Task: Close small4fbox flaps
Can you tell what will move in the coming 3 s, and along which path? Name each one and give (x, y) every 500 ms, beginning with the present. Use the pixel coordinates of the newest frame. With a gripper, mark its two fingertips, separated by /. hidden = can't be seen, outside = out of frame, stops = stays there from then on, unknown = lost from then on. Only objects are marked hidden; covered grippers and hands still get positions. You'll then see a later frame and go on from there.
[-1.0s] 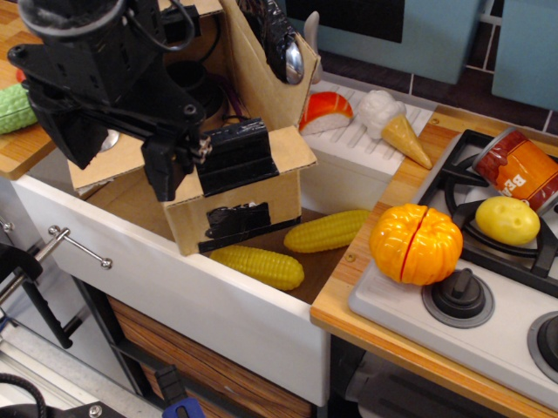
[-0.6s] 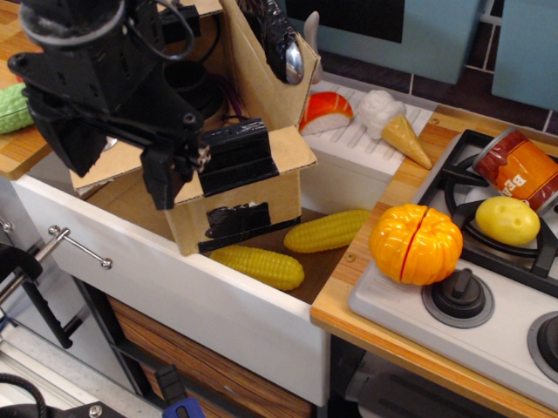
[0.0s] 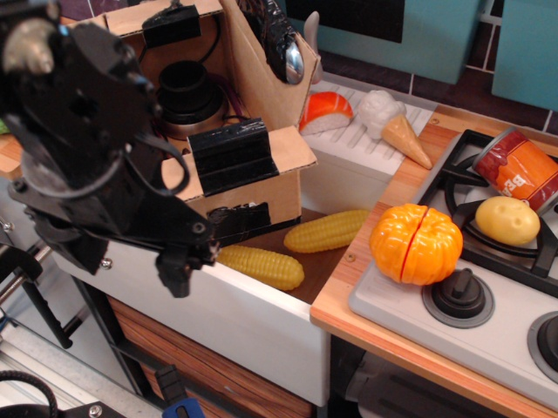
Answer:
cardboard box flap with black tape: (233, 163) (233, 163) (233, 163) (228, 143) (221, 119) (218, 113) (219, 120)
black robot gripper: (92, 273)/(180, 296) (121, 274)/(208, 283) (127, 263)/(211, 268) (117, 203)/(201, 216) (112, 136)/(192, 159) (113, 106)/(187, 131) (116, 107)/(186, 130)

